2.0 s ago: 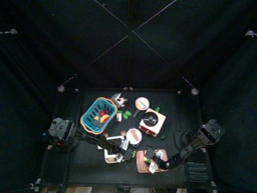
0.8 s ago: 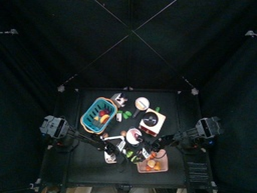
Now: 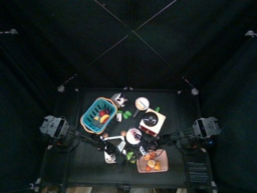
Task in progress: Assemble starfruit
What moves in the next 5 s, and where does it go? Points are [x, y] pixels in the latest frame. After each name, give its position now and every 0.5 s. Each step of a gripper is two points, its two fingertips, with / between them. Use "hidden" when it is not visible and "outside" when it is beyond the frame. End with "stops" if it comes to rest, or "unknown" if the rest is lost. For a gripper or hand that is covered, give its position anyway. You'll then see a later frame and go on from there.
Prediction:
green starfruit half with star-shaped face: [130, 155] [130, 154] [131, 155] [131, 156] [131, 159] [130, 160] [130, 160] [130, 160] [130, 159] stops
green starfruit half: [132, 160] [136, 166] [134, 162] [136, 161] [141, 158] stops
robot's left gripper: [132, 152]/[127, 159] [132, 152]/[127, 159] [131, 153]/[128, 158] [131, 153]/[127, 159] [130, 151]/[125, 159] [130, 154]/[127, 163] [130, 158]/[126, 167] [132, 158]/[128, 167] [133, 156]/[130, 164] [131, 155]/[128, 162] [131, 155]/[128, 162]
robot's right gripper: [131, 159]/[133, 157] [134, 165]/[137, 164] [132, 161]/[135, 160] [132, 161]/[136, 160] [138, 159]/[141, 157] [142, 158]/[145, 156] stops

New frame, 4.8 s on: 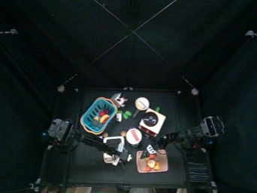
green starfruit half with star-shaped face: [128, 158] [131, 158] [131, 158] [132, 158] [132, 158] [132, 158] [132, 158] [131, 157] [129, 155] [127, 153] [127, 152]
green starfruit half: [143, 158] [142, 157] [142, 157] [142, 158] [143, 158] [143, 158] [143, 158] [142, 159] [140, 162] [135, 161] [131, 156]
robot's left gripper: [131, 155]/[128, 162] [132, 153]/[129, 162] [132, 151]/[129, 160] [132, 153]/[129, 163] [133, 154]/[130, 164] [134, 154]/[131, 163] [135, 154]/[132, 163] [135, 154]/[132, 163] [132, 153]/[128, 161] [131, 148]/[126, 155] [132, 150]/[127, 156]
robot's right gripper: [141, 159]/[144, 156] [141, 159]/[144, 156] [141, 159]/[144, 156] [141, 159]/[144, 156] [141, 159]/[144, 157] [141, 159]/[144, 157] [141, 159]/[144, 157] [141, 159]/[144, 157] [139, 163]/[142, 161] [132, 158]/[135, 158] [128, 154]/[131, 156]

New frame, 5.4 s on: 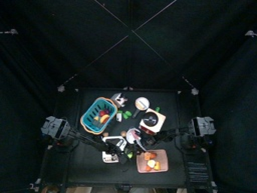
green starfruit half with star-shaped face: [127, 152] [128, 152] [127, 151] [125, 147] [121, 142] [118, 137] [124, 134] [127, 135] [127, 136] [125, 137] [122, 136]
green starfruit half: [130, 155] [130, 154] [132, 155] [137, 149] [139, 141] [137, 137] [132, 140] [128, 143] [127, 141] [126, 136] [124, 135]
robot's left gripper: [132, 149]/[127, 155] [132, 148]/[127, 154] [132, 147]/[127, 153] [127, 147]/[123, 154] [124, 137]/[122, 146] [120, 133]/[119, 142] [120, 132]/[119, 141] [123, 133]/[120, 141] [124, 133]/[121, 141] [124, 129]/[122, 137] [123, 128]/[121, 137]
robot's right gripper: [127, 153]/[131, 156] [127, 152]/[130, 156] [127, 151]/[131, 155] [135, 148]/[139, 149] [137, 139]/[140, 136] [136, 140]/[139, 136] [130, 140]/[132, 139] [127, 143]/[128, 144] [124, 137]/[126, 141] [122, 136]/[124, 141] [121, 136]/[123, 141]

